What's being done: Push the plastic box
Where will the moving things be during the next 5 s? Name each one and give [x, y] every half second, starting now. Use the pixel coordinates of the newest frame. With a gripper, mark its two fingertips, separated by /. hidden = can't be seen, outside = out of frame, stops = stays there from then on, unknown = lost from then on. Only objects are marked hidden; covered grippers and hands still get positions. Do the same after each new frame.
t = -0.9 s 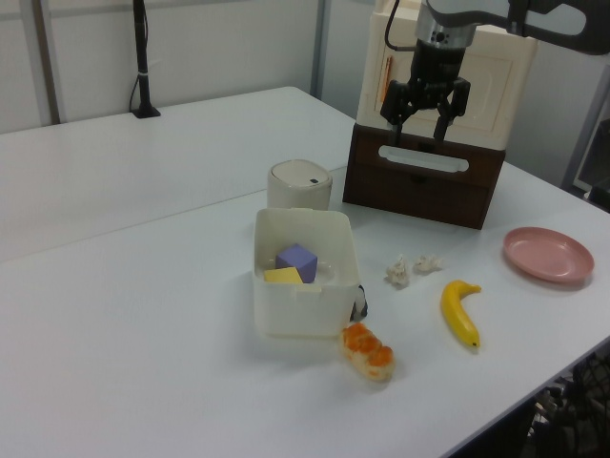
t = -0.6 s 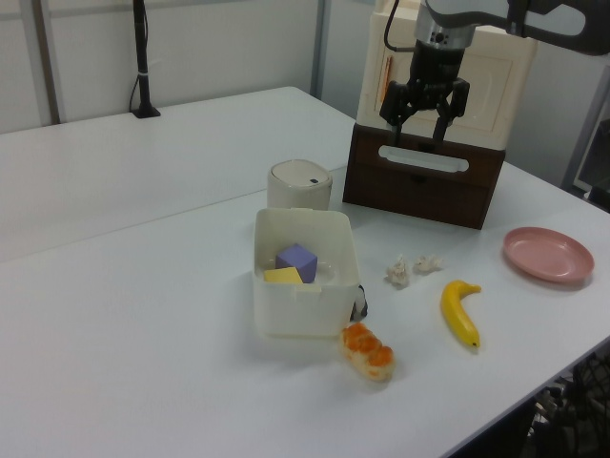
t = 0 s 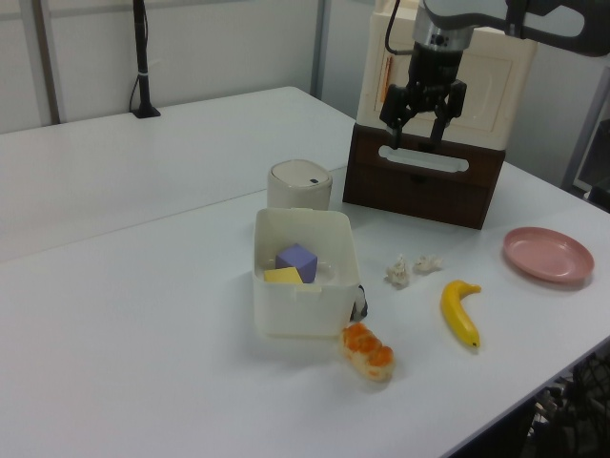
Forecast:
white plastic box: [306, 273] [306, 273] [306, 273] [306, 273] [306, 273] [306, 273] [306, 273] [289, 273] [265, 272] [251, 271] [243, 271]
purple cube: [296, 264] [296, 264] [296, 264] [296, 264] [296, 264] [296, 264] [296, 264] [280, 265] [262, 265] [249, 264] [246, 264]
yellow block: [283, 286] [283, 286] [283, 286] [283, 286] [283, 286] [283, 286] [283, 286] [266, 286] [246, 285] [232, 284] [227, 284]
gripper: [434, 142]/[394, 148] [418, 187]/[404, 203] [416, 208]/[421, 227] [393, 237]/[402, 257] [384, 238]/[393, 260] [372, 233]/[381, 258] [366, 239]/[376, 263] [341, 240]/[348, 268] [322, 241]/[326, 272] [308, 225]/[310, 256] [303, 219]/[304, 251]

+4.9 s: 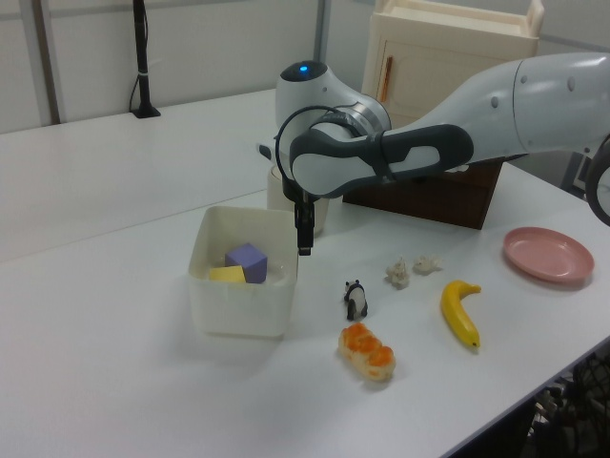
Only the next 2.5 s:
gripper: [304, 221]/[305, 253] [338, 177]/[335, 208] [415, 138]/[399, 161] [432, 147]/[395, 158] [443, 148]/[402, 152] [439, 156]/[397, 157]

